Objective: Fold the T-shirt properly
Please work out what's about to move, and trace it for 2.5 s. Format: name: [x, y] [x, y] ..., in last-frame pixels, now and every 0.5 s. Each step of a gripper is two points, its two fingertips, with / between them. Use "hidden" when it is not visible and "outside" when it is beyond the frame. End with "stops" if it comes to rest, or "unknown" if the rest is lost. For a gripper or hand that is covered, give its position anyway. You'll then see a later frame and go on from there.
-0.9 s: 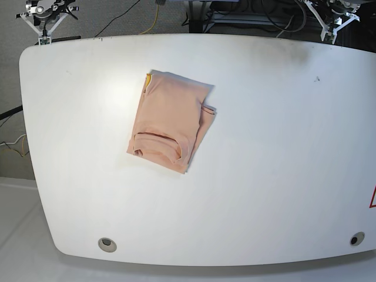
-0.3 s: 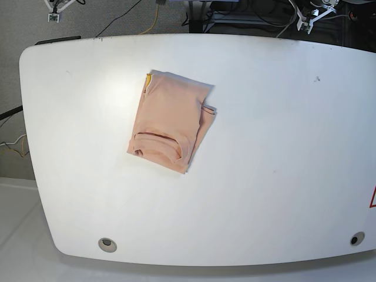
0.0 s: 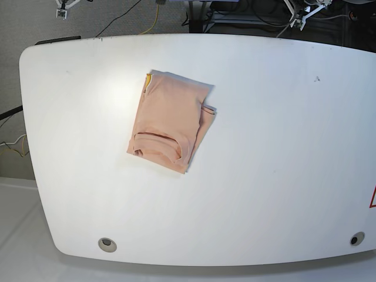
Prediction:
robot's left gripper: [288, 5]/[288, 4] outside outside outside [256, 14]/[256, 14] [248, 22]/[247, 22]
robot's right gripper: outside outside outside outside [147, 1]/[146, 1] [157, 3]/[157, 3]

